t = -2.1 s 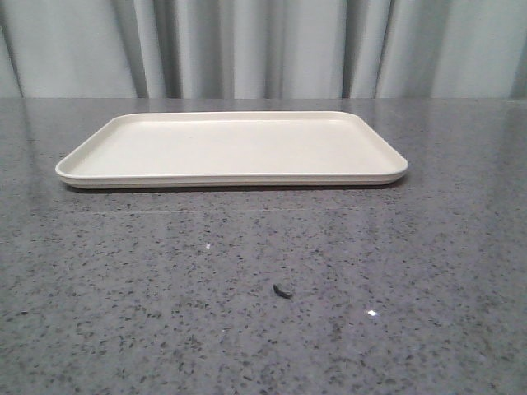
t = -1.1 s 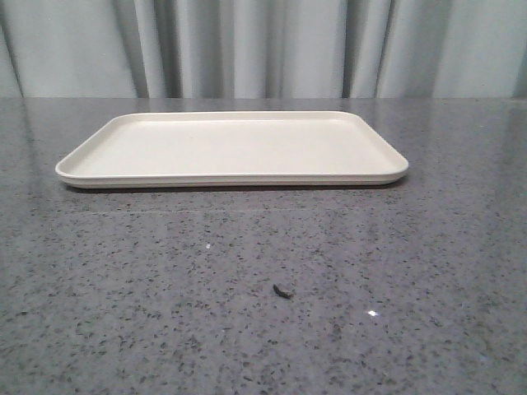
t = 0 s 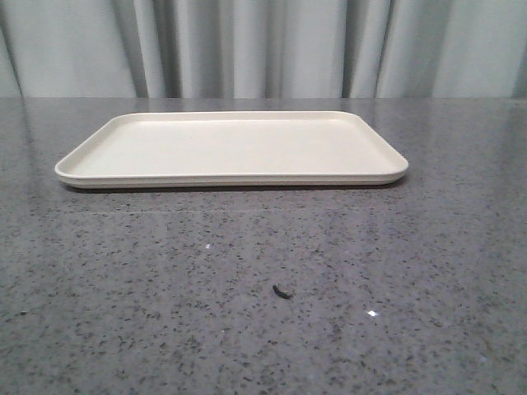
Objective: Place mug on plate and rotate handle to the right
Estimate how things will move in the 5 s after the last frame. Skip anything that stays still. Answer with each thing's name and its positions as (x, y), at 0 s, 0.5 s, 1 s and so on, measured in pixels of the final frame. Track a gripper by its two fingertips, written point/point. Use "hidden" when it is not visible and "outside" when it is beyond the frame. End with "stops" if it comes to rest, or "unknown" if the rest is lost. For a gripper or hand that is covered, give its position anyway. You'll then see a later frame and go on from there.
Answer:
white smiley mug with black handle: hidden hidden hidden hidden hidden hidden hidden hidden (30, 35) (172, 61) (235, 103)
left gripper: outside outside outside outside outside outside outside outside outside (117, 46)/(128, 43) (181, 88)/(200, 85)

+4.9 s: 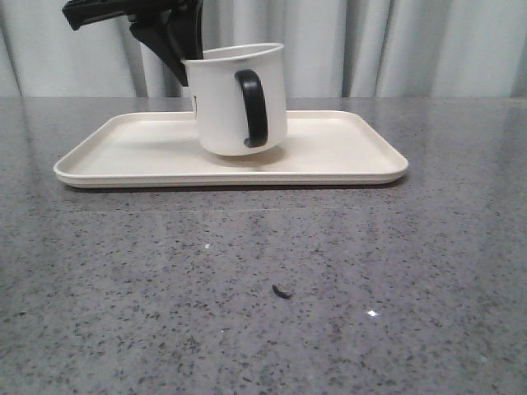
white smiley mug with black handle: (236, 100) (235, 114) (235, 114) (235, 114) (235, 114) (235, 114) (235, 114) (235, 108) (238, 81) (241, 53) (249, 59)
left gripper: (186, 86)/(198, 85) (163, 92)/(212, 85) outside outside outside outside outside outside outside outside outside
right gripper: outside outside outside outside outside outside (278, 35)/(329, 39) (260, 61)/(306, 65) (261, 41)/(289, 42) (262, 21)/(273, 20) (261, 27)/(268, 25)

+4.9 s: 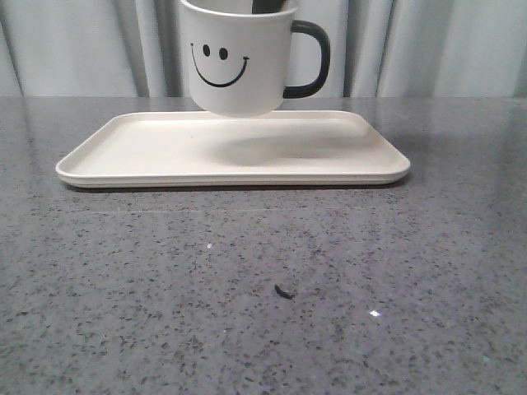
white smiley mug with black handle: (248, 54) (255, 79) (260, 105) (259, 116) stops
right gripper: (260, 22)/(267, 21) (266, 45)/(272, 43) (269, 73)/(274, 70) (269, 63)/(283, 53) outside outside outside outside outside outside outside

